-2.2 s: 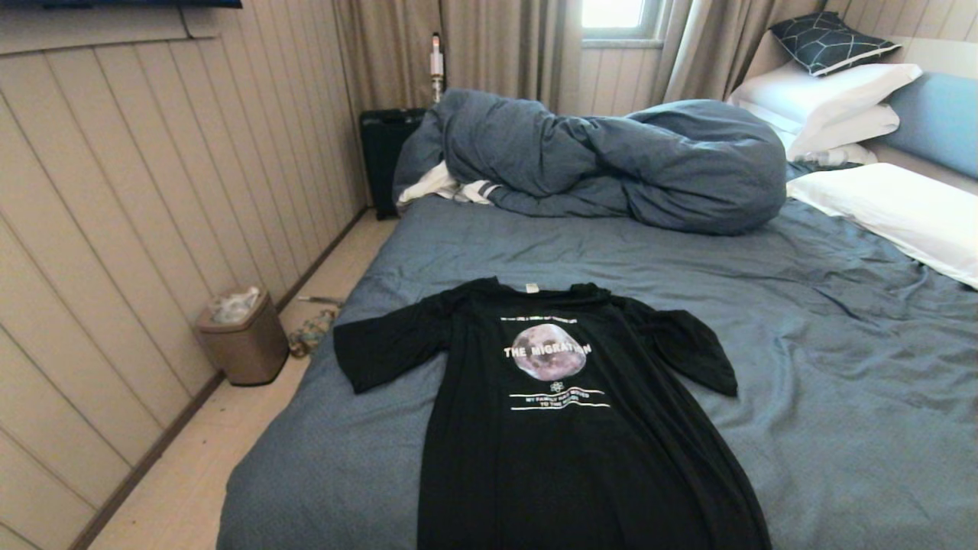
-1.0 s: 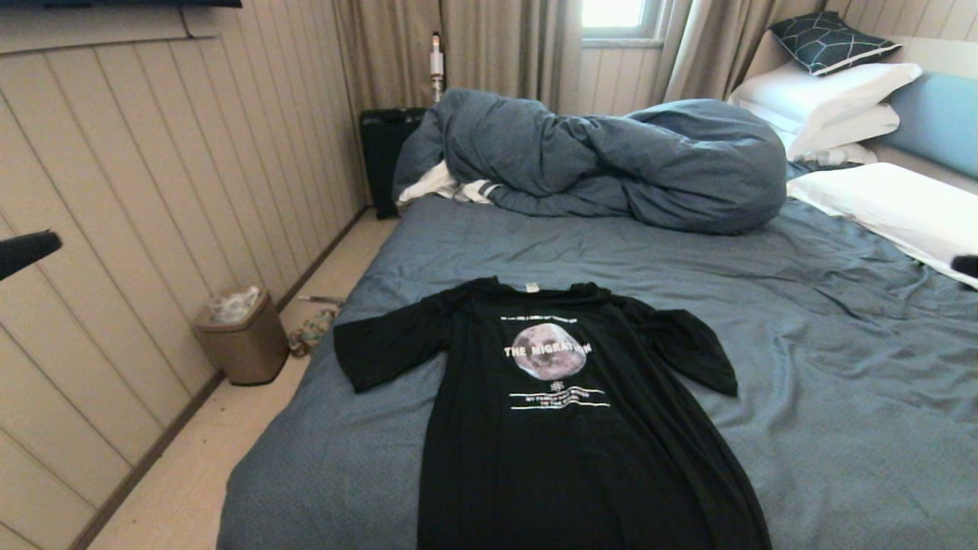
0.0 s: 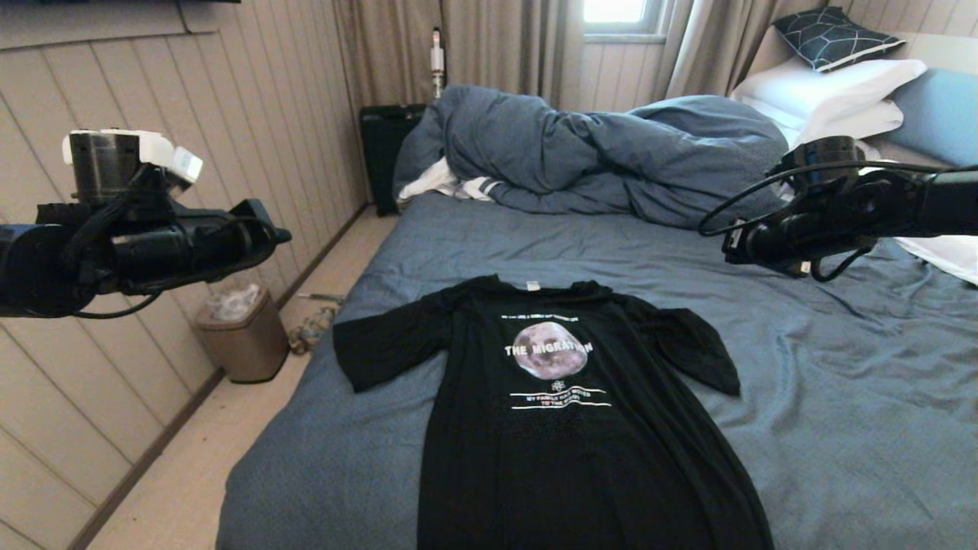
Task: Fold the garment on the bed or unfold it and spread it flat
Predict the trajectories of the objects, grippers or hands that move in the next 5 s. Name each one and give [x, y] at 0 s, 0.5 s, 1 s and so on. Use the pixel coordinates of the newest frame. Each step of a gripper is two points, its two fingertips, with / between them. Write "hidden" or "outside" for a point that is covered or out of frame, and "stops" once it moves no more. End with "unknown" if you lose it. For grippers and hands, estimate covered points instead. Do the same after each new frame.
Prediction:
robot's left gripper: [284, 237]/[285, 237] [286, 249]/[286, 248] [288, 254]/[289, 254] [290, 259]/[291, 258] [292, 261]/[292, 261] [292, 261]/[293, 261] [295, 251]/[295, 251] [295, 253]/[296, 252] [296, 254]/[297, 253] [297, 257]/[298, 256] [301, 263]/[302, 263]
robot's right gripper: [724, 257]/[726, 258] [715, 289]/[717, 290] [697, 315]/[718, 321] [685, 338]/[730, 349] [690, 349]/[744, 364] [684, 355]/[740, 370] [702, 360]/[721, 365] [716, 317]/[718, 318] [728, 271]/[730, 272] [700, 264]/[702, 264] [624, 271]/[625, 271]

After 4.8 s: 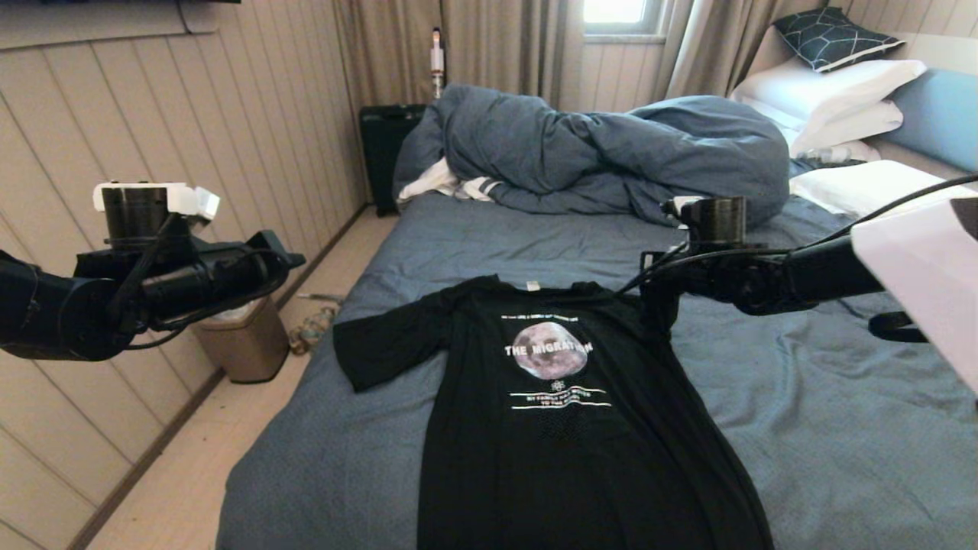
robot's left gripper: [300, 261]/[300, 260] [303, 265]/[303, 265] [304, 268]/[305, 268] [304, 268]/[304, 267] [305, 268]/[305, 268] [310, 273]/[311, 272] [328, 283]/[328, 282] [331, 286]/[331, 286] [335, 288]/[336, 288] [338, 291]/[338, 290] [342, 295]/[343, 295]
robot's right gripper: [654, 263]/[655, 263] [596, 289]/[598, 289] [588, 305]/[590, 305] [589, 304]/[591, 303] [576, 306]/[603, 301] [591, 286]/[616, 287] [607, 297]/[609, 297] [612, 304]/[614, 304] [607, 323]/[609, 323] [615, 352]/[617, 352] [612, 335]/[613, 335]

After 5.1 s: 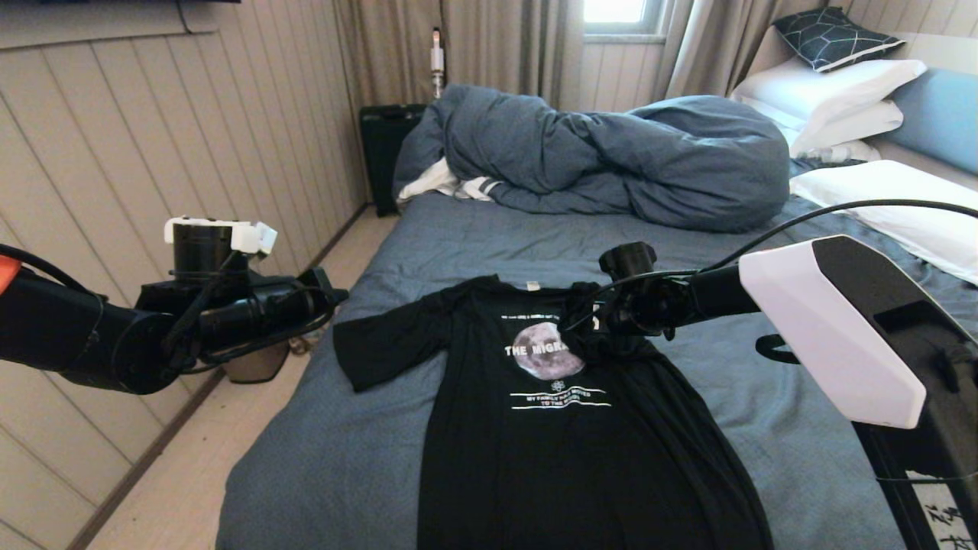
robot's left gripper: [342, 295]/[343, 294] [343, 296]/[343, 295] [347, 302]/[348, 302] [349, 305]/[350, 305] [349, 306]/[350, 305] [351, 307]/[352, 307] [352, 306]/[353, 306] [352, 306]/[353, 305] [342, 301]/[343, 301] [342, 327]/[343, 327] [336, 350]/[362, 334]
robot's right gripper: [609, 322]/[611, 322] [601, 308]/[602, 308] [588, 315]/[589, 315] [557, 314]/[558, 314] [565, 292]/[566, 292] [594, 297]/[595, 297] [574, 320]/[576, 320] [558, 307]/[560, 307] [576, 258]/[578, 258] [619, 251]/[621, 251] [623, 239]/[625, 240]

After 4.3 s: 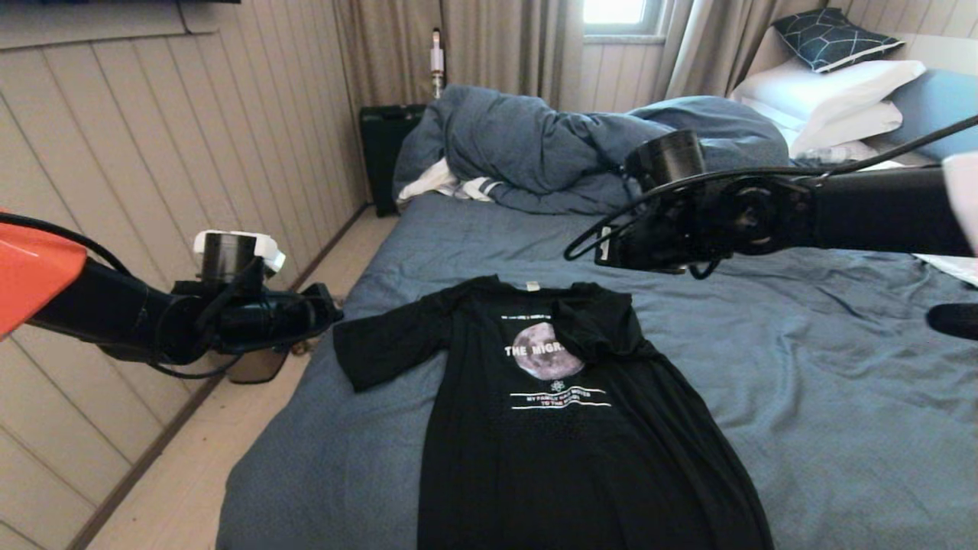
robot's left gripper: [339, 317]/[339, 317] [339, 345]/[357, 333] [327, 360]/[365, 341] [333, 368]/[379, 347] [356, 367]/[379, 357] [361, 338]/[362, 338] [388, 309]/[389, 309] [444, 299]/[445, 299] [492, 325]/[493, 325] [497, 336]/[513, 340] [488, 337]/[531, 347]
robot's right gripper: [611, 253]/[613, 254] [623, 240]/[625, 240] [622, 240]/[624, 240] [622, 238]/[624, 239] [623, 234]/[625, 234] [630, 222]/[632, 223] [638, 210]/[640, 210] [649, 201]/[651, 201] [678, 178]/[680, 179] stops

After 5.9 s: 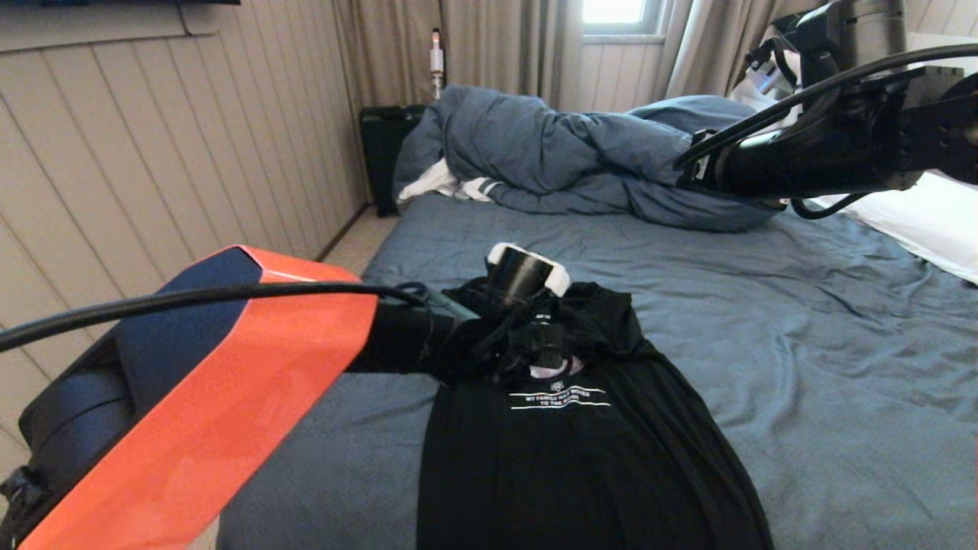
robot's left gripper: [500, 332]/[558, 338] [487, 317]/[488, 317] [475, 330]/[479, 328] [449, 337]/[482, 322] [438, 342]/[481, 323] [449, 338]/[477, 326] [464, 332]/[465, 332] [467, 311]/[468, 310] [467, 320]/[469, 320] [455, 330]/[456, 330] [437, 337]/[466, 325]
robot's right gripper: [674, 181]/[677, 182] [673, 184]/[676, 185] [671, 186]/[674, 187] [668, 191]/[671, 191] [665, 196]/[667, 197] [662, 200]/[664, 201] [662, 201]/[664, 202] [657, 213]/[659, 213] [655, 223]/[657, 223] stops

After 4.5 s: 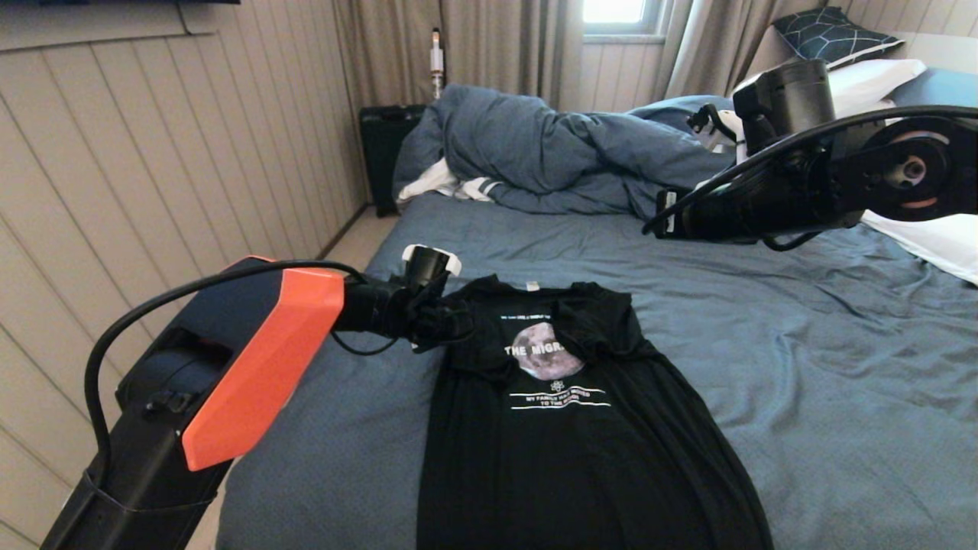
robot's left gripper: [455, 330]/[456, 330] [438, 336]/[465, 324] [439, 351]/[483, 333] [442, 361]/[493, 341] [442, 370]/[496, 350] [449, 366]/[504, 346] [455, 363]/[508, 344] [464, 358]/[501, 345] [483, 349]/[483, 349] [482, 334]/[483, 334] [482, 316]/[482, 316]
robot's right gripper: [654, 226]/[656, 226] [655, 224]/[657, 225] [656, 224]/[658, 224] [656, 224]/[658, 224] [653, 226]/[655, 226] [650, 228]/[652, 228] [647, 230]/[649, 230] [647, 230]/[649, 230] [646, 230]/[648, 230] [646, 228]/[649, 228] [646, 244]/[648, 244]

